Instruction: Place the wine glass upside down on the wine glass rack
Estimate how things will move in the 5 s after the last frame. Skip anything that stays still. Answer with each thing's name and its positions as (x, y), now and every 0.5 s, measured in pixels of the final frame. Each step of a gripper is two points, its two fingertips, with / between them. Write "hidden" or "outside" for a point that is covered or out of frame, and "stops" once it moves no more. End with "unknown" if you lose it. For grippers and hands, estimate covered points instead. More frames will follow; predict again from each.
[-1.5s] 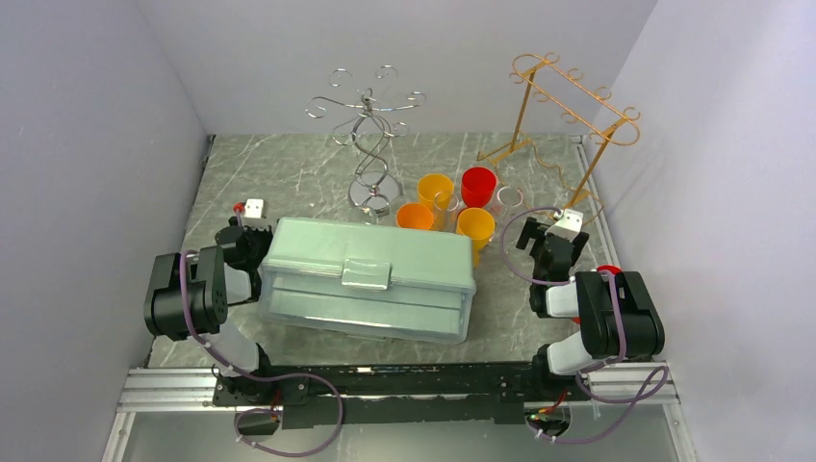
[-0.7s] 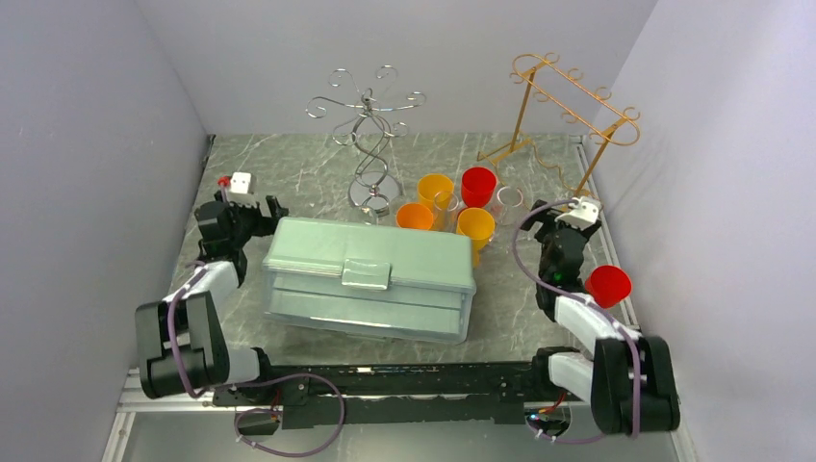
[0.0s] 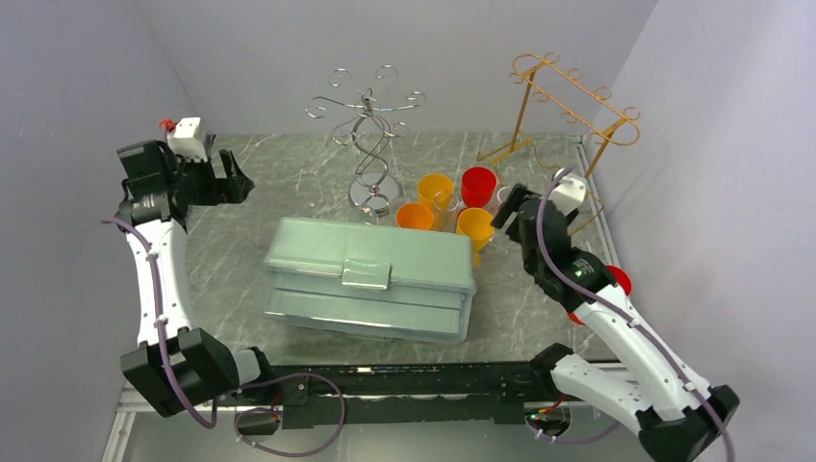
pale green plastic toolbox: (369, 280) (350, 281) (332, 282) (271, 275) (246, 270) (236, 267) (232, 268) (228, 267) (224, 267) stops
robot's left gripper: (216, 184)/(252, 184) (250, 214)/(278, 230) (260, 225)/(287, 246) (259, 223)/(286, 247) (244, 221)/(275, 244) (207, 178)/(243, 195) (180, 178)/(217, 193) (178, 189)/(204, 199) (175, 194)/(205, 206) (165, 191)/(196, 203) (159, 196)/(183, 206)
robot's right gripper: (506, 204)/(537, 219) (478, 266)/(504, 270) (446, 269)/(472, 271) (379, 269)/(403, 266) (345, 249)/(366, 245) (331, 309)/(337, 305) (324, 319)/(326, 317) (335, 265)/(336, 264) (338, 245)/(338, 245) (312, 334)/(312, 334) (310, 302)/(310, 302)

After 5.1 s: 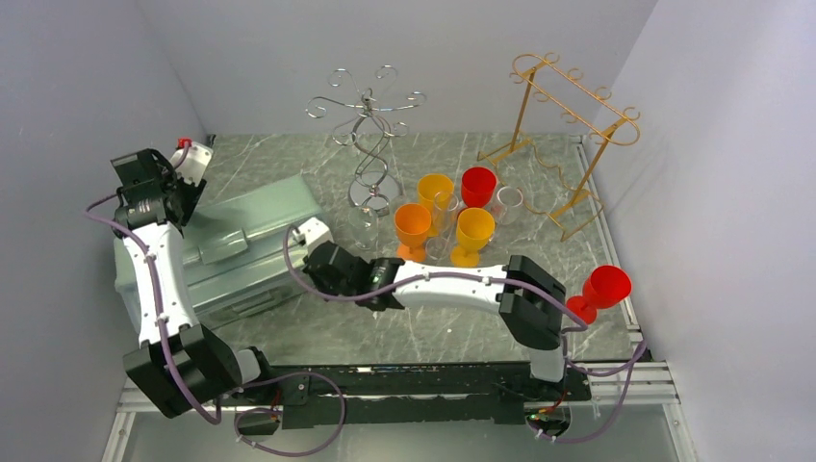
pale green plastic toolbox: (222, 257) (217, 250) (212, 244) (207, 238) (199, 230) (194, 224) (189, 222) (188, 223) (189, 223) (200, 226) (203, 227)
robot's left gripper: (161, 199)/(182, 208) (159, 173)/(205, 193) (240, 210)/(268, 235) (318, 245)/(330, 268) (288, 224)/(310, 246) (278, 215)/(303, 235) (281, 226)/(307, 243) (278, 210)/(305, 225) (270, 179)/(303, 186) (263, 118)/(298, 124) (292, 125)/(322, 128)
robot's right gripper: (317, 279)/(317, 279) (293, 247)/(293, 247) (317, 251)/(326, 247) (384, 245)/(399, 241) (406, 240)/(421, 238) (414, 246)/(430, 244) (415, 246)/(428, 244) (408, 244)/(421, 242) (410, 223)/(428, 221) (401, 155)/(428, 155) (389, 145)/(415, 144)

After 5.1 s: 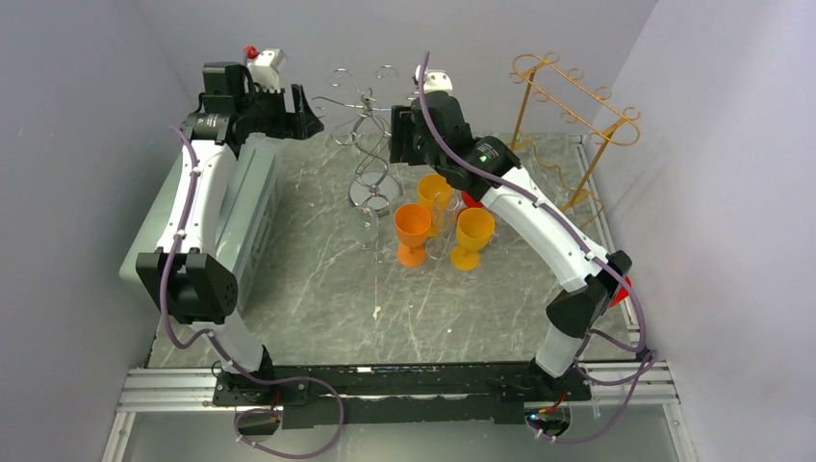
robot's left gripper: (295, 123)/(322, 126) (308, 119)/(329, 123) (318, 122)/(326, 125) (325, 129)/(329, 131) (296, 125)/(329, 137) (305, 124)/(336, 134) (319, 114)/(343, 122) (327, 123)/(342, 128) (304, 127)/(339, 138) (266, 119)/(303, 127) (239, 135)/(277, 138)
robot's right gripper: (392, 144)/(417, 143) (389, 138)/(410, 138) (394, 134)/(408, 133) (398, 125)/(424, 124) (394, 123)/(417, 122) (395, 125)/(417, 123) (399, 130)/(421, 129) (412, 118)/(419, 117) (409, 131)/(431, 128) (339, 237)/(368, 216) (336, 243)/(357, 222)

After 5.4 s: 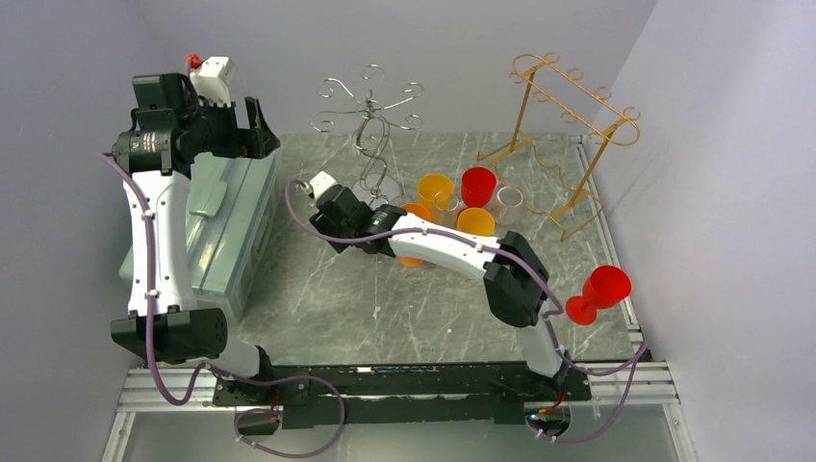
clear wine glass: hidden hidden hidden hidden hidden hidden (324, 194) (321, 195) (319, 197) (312, 193) (309, 203)
robot's left gripper: (241, 138)/(278, 142) (244, 142)/(280, 146) (244, 143)/(280, 147) (246, 145)/(282, 150) (251, 153)/(285, 158) (272, 174)/(298, 189) (291, 189)/(308, 205) (304, 192)/(315, 205) (313, 199)/(313, 199) (293, 180)/(293, 180) (297, 188)/(297, 188)
robot's right gripper: (336, 236)/(354, 221) (337, 234)/(352, 222) (340, 229)/(358, 215) (349, 233)/(363, 221) (350, 234)/(351, 233) (333, 188)/(335, 187) (320, 188)/(321, 187) (312, 185)/(314, 184) (314, 199)/(315, 198) (337, 231)/(373, 210) (318, 238)/(354, 211)

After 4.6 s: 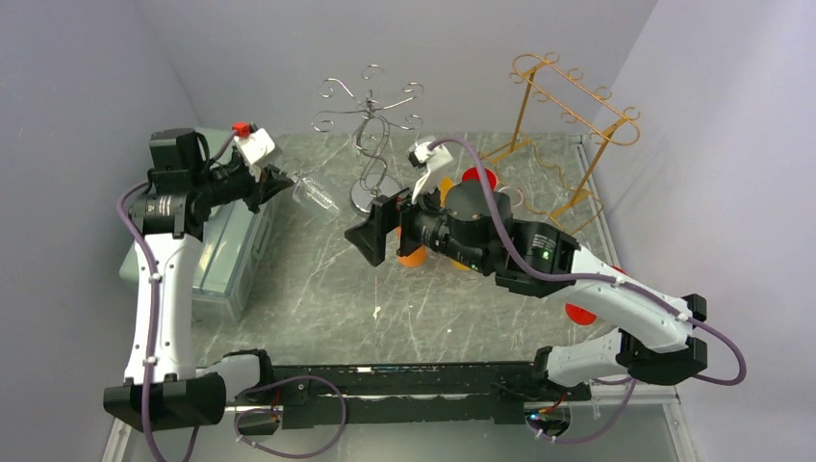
clear wine glass: (311, 193) (308, 206) (317, 209) (345, 194) (374, 180) (386, 168) (384, 158) (376, 155) (365, 153) stops
robot's left gripper: (292, 179)/(292, 180) (297, 188)/(298, 188) (301, 194)/(301, 195) (294, 163)/(309, 213) (280, 136)/(307, 157) (280, 125)/(302, 133) (284, 125)/(304, 132) (287, 124)/(307, 133) (295, 129)/(311, 137) stops
robot's right gripper: (347, 230)/(385, 208) (314, 249)/(349, 222) (306, 250)/(331, 229) (349, 247)/(372, 231) (380, 207)/(405, 193) (381, 185)/(406, 172) (376, 175)/(400, 163) (367, 172)/(390, 160) (356, 168)/(378, 157) (351, 172)/(373, 159) (344, 172)/(366, 158)

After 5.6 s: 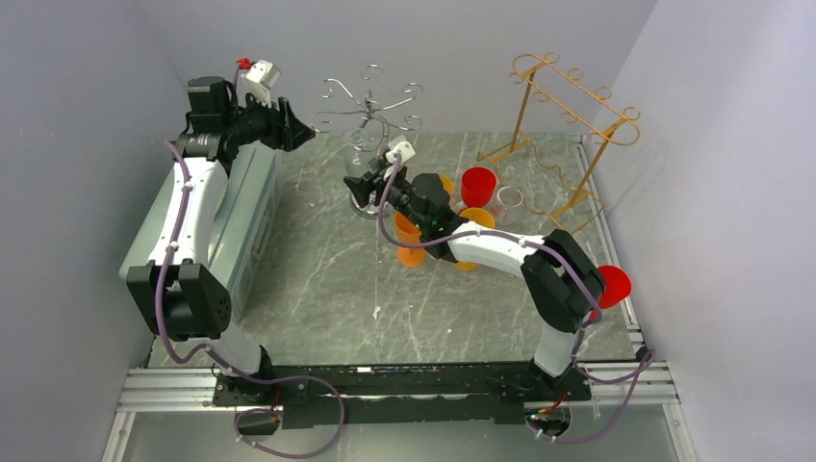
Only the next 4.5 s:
robot's left gripper: (299, 126)/(314, 133) (298, 125)/(314, 132) (295, 124)/(317, 133) (293, 123)/(317, 130) (292, 128)/(316, 135) (293, 138)/(316, 144) (315, 144)/(337, 150) (311, 138)/(333, 145) (309, 125)/(332, 132) (310, 117)/(333, 125)
robot's right gripper: (345, 178)/(367, 164) (352, 178)/(375, 165) (358, 177)/(382, 165) (357, 176)/(388, 161) (369, 171)/(399, 156) (406, 72)/(443, 69) (420, 105)/(446, 106) (417, 120)/(426, 121) (406, 125)/(411, 126) (403, 130)/(409, 131)

